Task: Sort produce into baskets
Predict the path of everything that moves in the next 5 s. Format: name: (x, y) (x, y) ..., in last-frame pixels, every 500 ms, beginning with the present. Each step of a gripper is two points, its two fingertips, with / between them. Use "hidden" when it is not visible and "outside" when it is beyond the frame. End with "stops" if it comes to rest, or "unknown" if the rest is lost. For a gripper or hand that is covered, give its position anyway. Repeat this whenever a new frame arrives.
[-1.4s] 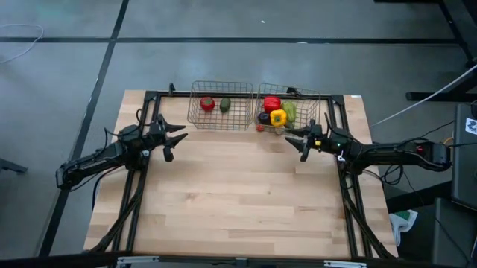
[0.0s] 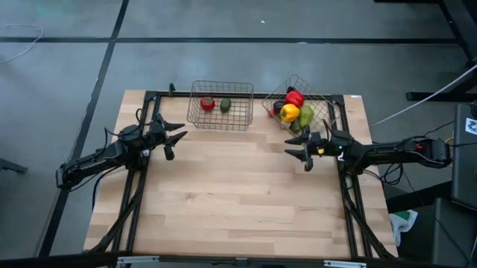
wire basket with mixed vegetables: (300, 109) (300, 109) (300, 109) (300, 109) (300, 109) (299, 109) (287, 109) stops
red bell pepper: (294, 99) (294, 99) (294, 99) (294, 99) (294, 99) (294, 99) (272, 101) stops
yellow bell pepper: (289, 112) (289, 112) (289, 112) (289, 112) (289, 112) (289, 113) (277, 115) stops
dark purple eggplant: (280, 107) (280, 107) (280, 107) (280, 107) (280, 107) (280, 107) (264, 115) stops
light green chayote: (306, 115) (306, 115) (306, 115) (306, 115) (306, 115) (305, 115) (293, 112) (289, 115) stops
small red fruit: (271, 113) (271, 113) (271, 113) (271, 113) (271, 113) (271, 113) (258, 122) stops
pale garlic bulb: (285, 124) (285, 124) (285, 124) (285, 124) (285, 124) (284, 125) (276, 128) stops
robot's right gripper: (285, 151)/(285, 143) (291, 152)/(290, 143) (296, 132)/(299, 125) (294, 132)/(297, 125) (286, 136)/(290, 129) (281, 131)/(285, 125) (281, 133)/(282, 132) (283, 132)/(283, 131) (283, 131)/(287, 124) (294, 156)/(293, 148) (295, 166)/(294, 158)

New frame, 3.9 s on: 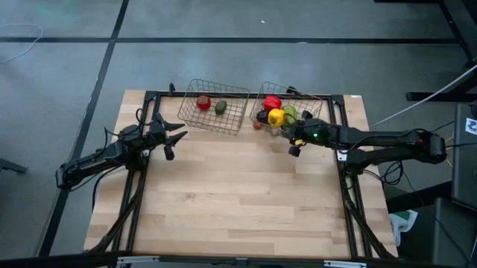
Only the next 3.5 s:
robot's right gripper: (282, 134)/(285, 127) (293, 152)/(292, 144) (295, 166)/(293, 158) (298, 165)/(297, 157) stops

